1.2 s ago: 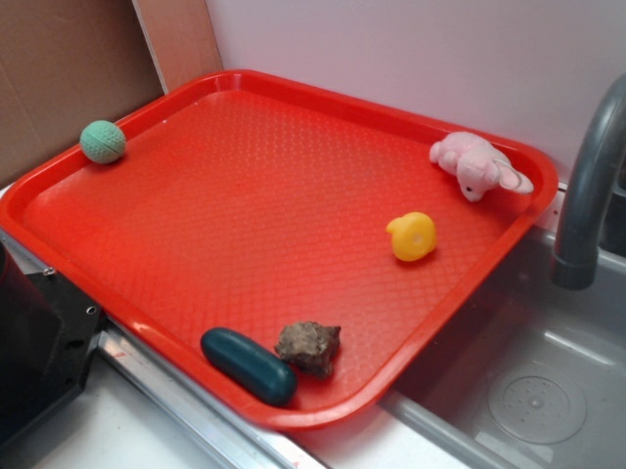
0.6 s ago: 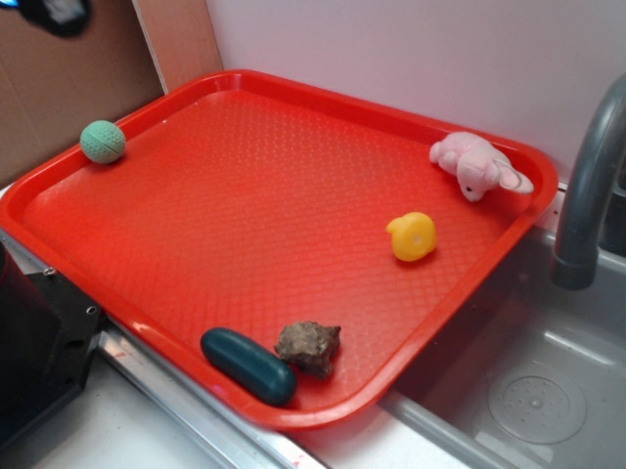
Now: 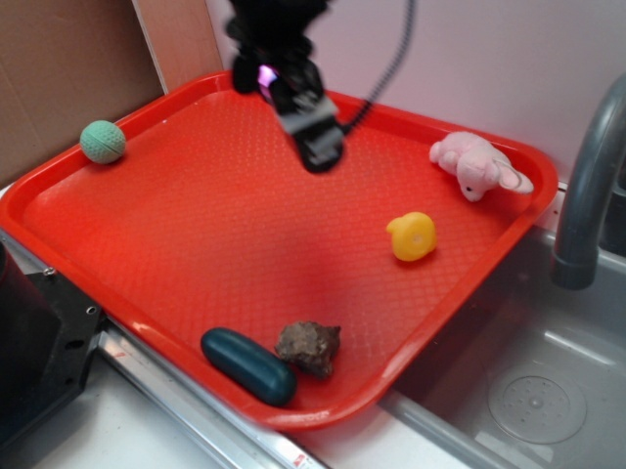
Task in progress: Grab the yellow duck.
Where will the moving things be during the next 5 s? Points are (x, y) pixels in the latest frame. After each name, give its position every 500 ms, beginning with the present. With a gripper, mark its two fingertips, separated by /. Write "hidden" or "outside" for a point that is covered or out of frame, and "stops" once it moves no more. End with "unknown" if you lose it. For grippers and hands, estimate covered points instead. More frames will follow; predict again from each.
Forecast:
yellow rubber duck: (412, 236) (407, 237) (381, 240) (353, 235) (321, 222) (299, 241) (307, 244) (315, 247) (315, 248) (297, 233) (225, 158)
robot's right gripper: (284, 95)/(320, 140) (394, 190)/(423, 239) (423, 222)/(450, 262) (393, 226)/(405, 247) (356, 181)/(380, 215) (301, 167)/(331, 216) (216, 173)/(243, 217) (277, 228)/(300, 276) (320, 235)/(344, 286) (323, 242)/(339, 277) (243, 154)/(264, 176)

